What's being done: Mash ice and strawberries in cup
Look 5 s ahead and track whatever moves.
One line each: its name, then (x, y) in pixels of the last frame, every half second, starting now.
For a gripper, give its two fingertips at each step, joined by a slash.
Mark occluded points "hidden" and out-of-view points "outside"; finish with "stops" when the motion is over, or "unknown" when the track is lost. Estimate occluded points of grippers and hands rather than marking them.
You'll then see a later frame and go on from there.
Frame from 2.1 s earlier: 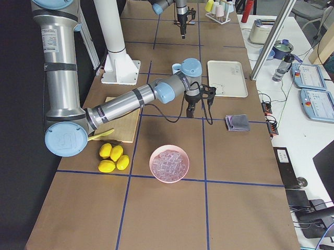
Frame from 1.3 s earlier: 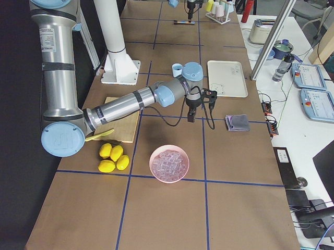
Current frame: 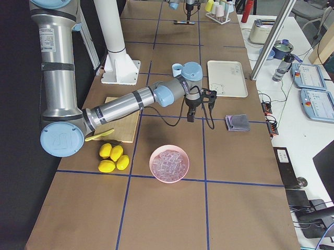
metal muddler with black tip: (184, 22) (184, 22) (184, 22) (184, 22) (184, 22) (185, 26) (186, 32) (186, 38) (184, 43) (182, 47) (182, 50)
robot's left gripper: (186, 19)/(185, 24) (186, 20)/(185, 24) (186, 20)/(185, 24) (186, 21)/(185, 24) (185, 22)/(185, 24) (185, 23)/(185, 24) (191, 26)/(191, 27) (189, 41)/(187, 41) (186, 44)/(184, 45) (186, 44)/(183, 45) (187, 47)/(184, 48)

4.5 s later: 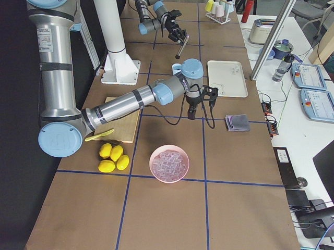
metal muddler with black tip: (182, 47) (182, 50) (181, 53) (180, 55) (180, 57) (180, 58) (181, 57) (185, 50) (189, 44) (193, 37) (197, 29)
robot's left gripper: (186, 44)/(183, 46) (187, 47)/(184, 48) (184, 50)/(181, 51) (184, 53)/(181, 54) (184, 55)/(181, 56) (182, 56)/(179, 57) (182, 55)/(179, 56) (186, 46)/(183, 48) (190, 39)/(188, 41) (198, 35)/(196, 38) (200, 25)/(199, 27)

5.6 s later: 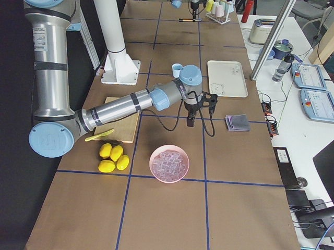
robot's left gripper: (192, 20)/(192, 22) (189, 20)/(189, 22) (187, 21)/(187, 23) (186, 21)/(186, 23) (186, 21)/(186, 23) (186, 21)/(186, 23) (187, 19)/(186, 23) (189, 17)/(188, 22) (193, 4)/(192, 8) outside outside
robot's right gripper: (196, 110)/(192, 125) (196, 110)/(192, 125) (196, 110)/(192, 125) (196, 110)/(193, 125) (196, 109)/(193, 124) (196, 109)/(193, 124) (197, 109)/(193, 124) (197, 109)/(193, 124) (195, 122)/(193, 139) (186, 155)/(186, 174) (184, 158)/(184, 177)

